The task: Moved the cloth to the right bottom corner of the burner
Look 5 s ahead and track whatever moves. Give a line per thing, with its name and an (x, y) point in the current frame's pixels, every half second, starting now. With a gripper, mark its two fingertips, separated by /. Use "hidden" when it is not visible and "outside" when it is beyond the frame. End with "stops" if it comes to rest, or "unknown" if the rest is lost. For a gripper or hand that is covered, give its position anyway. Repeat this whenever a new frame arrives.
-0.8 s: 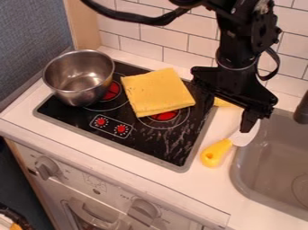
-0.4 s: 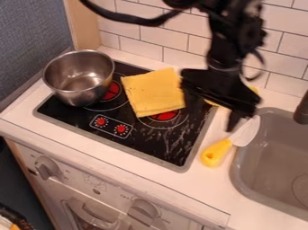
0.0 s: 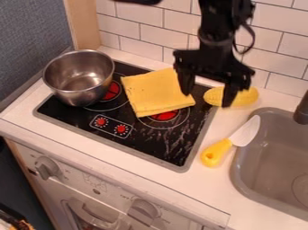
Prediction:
yellow cloth: (157, 92) (157, 92) (157, 92) (157, 92) (157, 92) (158, 100) (158, 107) (159, 115) (160, 120) (160, 125) (161, 127)
black robot gripper: (186, 95)/(226, 107) (175, 68)/(212, 76) (155, 67)/(190, 73) (139, 75)/(173, 80) (127, 90)/(159, 95) (127, 99)/(160, 103) (127, 109)/(160, 112) (127, 118)/(161, 121) (125, 127)/(161, 131) (123, 136)/(162, 141) (122, 141)/(162, 147)

